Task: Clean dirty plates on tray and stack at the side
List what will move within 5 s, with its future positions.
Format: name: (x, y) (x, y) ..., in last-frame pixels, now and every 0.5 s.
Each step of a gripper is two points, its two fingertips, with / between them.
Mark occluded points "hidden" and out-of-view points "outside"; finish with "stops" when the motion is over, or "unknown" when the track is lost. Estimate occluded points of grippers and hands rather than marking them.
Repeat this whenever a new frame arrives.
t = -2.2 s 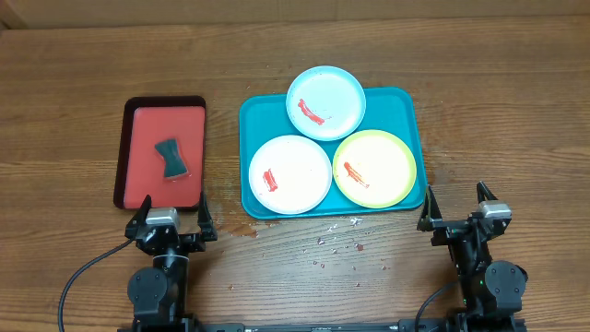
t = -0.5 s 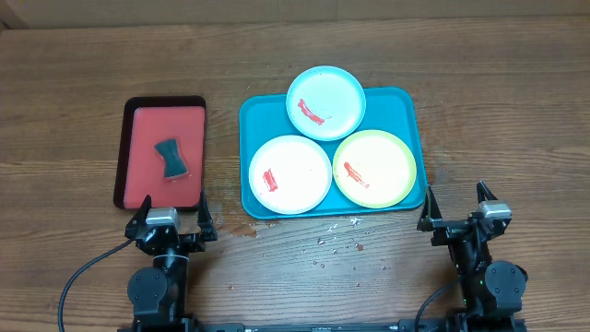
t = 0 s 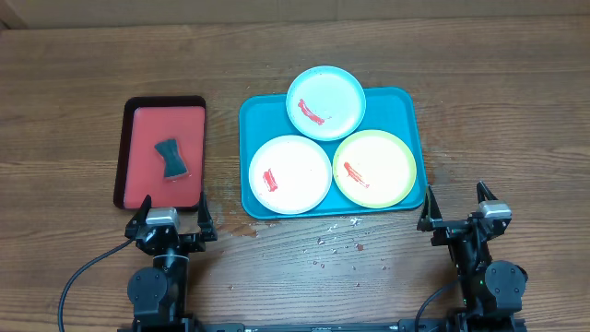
robot's left gripper: (148, 196)/(199, 193) (148, 196)/(199, 193) (186, 188)/(229, 198) (191, 180)/(237, 209) (198, 141)/(244, 160) (156, 147)/(204, 134) (134, 145)/(182, 124) (140, 145)/(183, 128) (143, 160)/(180, 141) (149, 161)/(186, 143) (159, 158)/(182, 147)

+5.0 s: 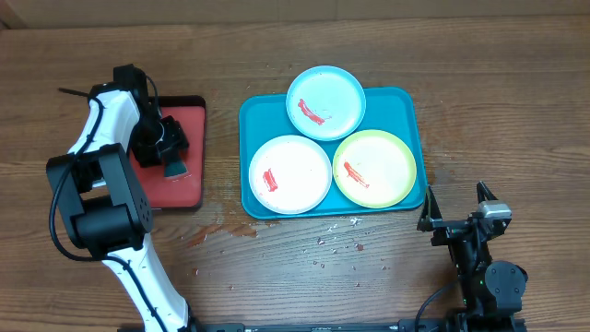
green and pink sponge: (171, 159) (171, 159) (171, 158) (172, 160) (172, 164) (161, 150) (148, 133) (162, 146) (187, 133) (211, 120) hidden
robot's left gripper: (159, 158)/(182, 147) (167, 154)/(173, 151) (154, 159)/(186, 144) (157, 162)/(185, 148) (171, 158)/(172, 158) (160, 142)/(160, 142) (150, 122)/(151, 122) (152, 133)/(152, 133) (159, 163)/(160, 163) (189, 110)/(189, 110) (282, 150)/(282, 149)

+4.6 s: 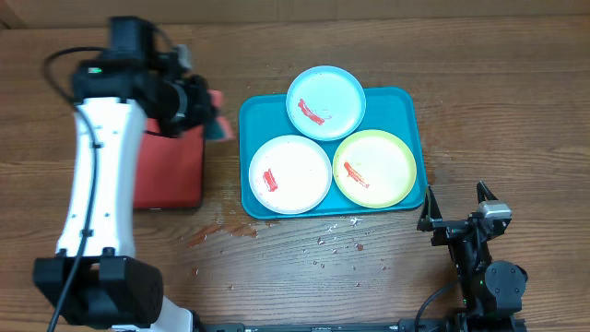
green and pink sponge: (216, 117) hidden hidden (297, 172) (297, 172) (296, 172) (294, 172) (288, 172) stops
robot's left gripper: (214, 113)/(214, 113) (283, 152)/(283, 152) (294, 153)/(294, 153) (291, 165)/(292, 164) (288, 166)/(294, 164) (284, 167)/(297, 162) (285, 167)/(294, 164) (275, 167)/(283, 163) stops
robot's right gripper: (421, 189)/(469, 183) (421, 189)/(469, 183) (421, 189)/(469, 183) (426, 187)/(475, 184) (428, 195)/(482, 173) (431, 145)/(485, 127) (378, 126)/(401, 105) (366, 109)/(395, 103) (331, 120)/(347, 120) (318, 138)/(331, 136) (316, 150)/(327, 149)

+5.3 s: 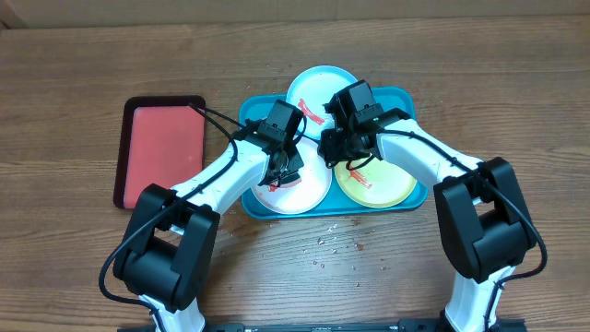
green and pink sponge: (287, 172) (288, 172) (292, 178) (282, 181) (288, 169) (286, 177) (275, 177) (290, 173) hidden hidden hidden
robot's left gripper: (275, 168)/(283, 164) (279, 168)/(284, 166) (286, 173)/(287, 173) (271, 175)/(271, 175) (276, 158)/(276, 158) (282, 177)/(283, 176) (257, 168)/(257, 168) (286, 146)/(286, 146) (280, 170)/(280, 170) (251, 165)/(251, 165) (275, 146)/(275, 146)

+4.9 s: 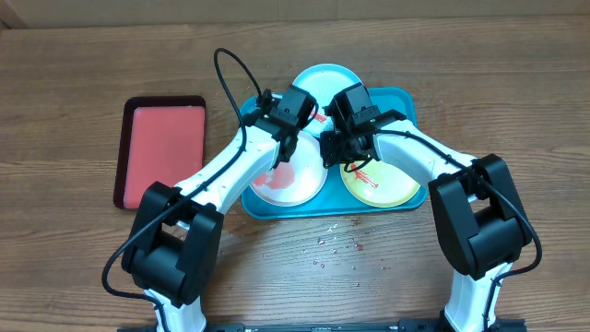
green and pink sponge: hidden (291, 174) hidden (218, 136) (195, 145) (171, 155) stops
white plate: (287, 168) (288, 169) (286, 166) (278, 153) (282, 128) (288, 103) (301, 96) (290, 89) (333, 85) (454, 77) (472, 100)
robot's left gripper: (256, 141)/(257, 141) (287, 169)/(287, 169) (250, 151)/(251, 151) (215, 128)/(216, 128) (161, 142)/(162, 142) (161, 150)/(161, 150) stops
robot's right gripper: (319, 155)/(322, 155) (319, 154)/(321, 154) (319, 154)/(321, 153) (315, 144)/(316, 144) (317, 118)/(317, 118) (316, 100)/(316, 100) (316, 85)/(317, 85) (318, 88)/(318, 88) (373, 88)/(373, 88) (503, 97)/(503, 97) (495, 116)/(505, 128)

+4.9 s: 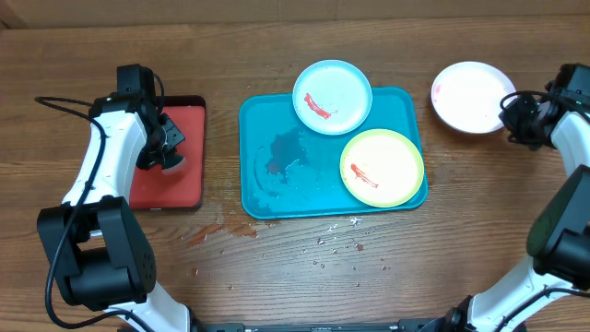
white plate: (474, 97) (466, 107) stops
light blue plate: (332, 97) (332, 97) (332, 97) (332, 97) (332, 97) (302, 116) (280, 130) (280, 130) (280, 130) (277, 136) (283, 146)
robot's right gripper: (501, 122)/(501, 122) (473, 98)/(478, 105) (374, 86)/(389, 92) (366, 93)/(381, 98) (355, 105)/(367, 109) (305, 146)/(315, 147) (326, 92)/(340, 93) (301, 116)/(313, 112) (297, 113)/(308, 107) (310, 124)/(310, 124) (308, 114)/(322, 111)

